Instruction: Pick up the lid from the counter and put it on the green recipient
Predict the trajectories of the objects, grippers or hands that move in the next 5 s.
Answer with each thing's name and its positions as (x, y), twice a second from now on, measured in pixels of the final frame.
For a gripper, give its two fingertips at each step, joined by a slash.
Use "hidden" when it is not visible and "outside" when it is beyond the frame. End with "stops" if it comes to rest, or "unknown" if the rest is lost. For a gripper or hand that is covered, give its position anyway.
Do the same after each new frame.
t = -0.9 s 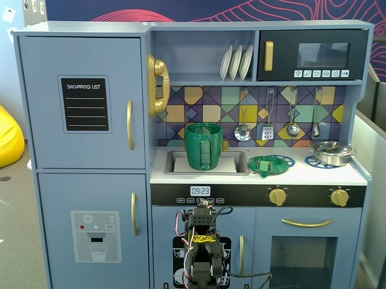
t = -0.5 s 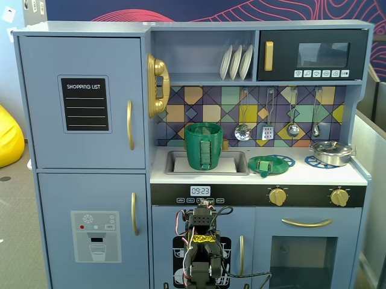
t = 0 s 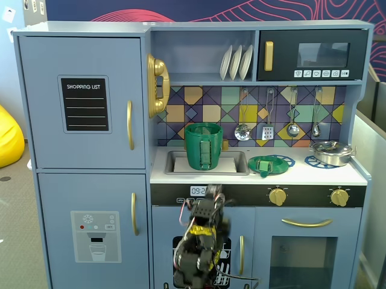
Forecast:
green plastic lid: (268, 165) (268, 165) (268, 165) (268, 165) (268, 165) (262, 143) (234, 118) (210, 113) (203, 117) (203, 126) (204, 127)
black robot gripper: (214, 217)/(225, 219) (248, 175)/(263, 178) (256, 171)/(271, 173) (262, 165)/(276, 166) (259, 166)/(270, 166) (255, 145)/(265, 146) (231, 122)/(241, 123) (208, 116)/(218, 117) (202, 120)/(212, 120) (202, 127)/(212, 127) (200, 129)/(215, 129)

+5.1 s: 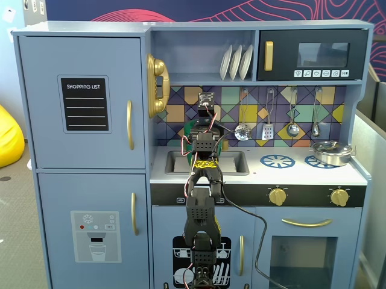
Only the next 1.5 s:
black robot gripper: (199, 129)/(216, 129) (195, 118)/(214, 118) (197, 186)/(212, 186) (200, 214)/(209, 214)

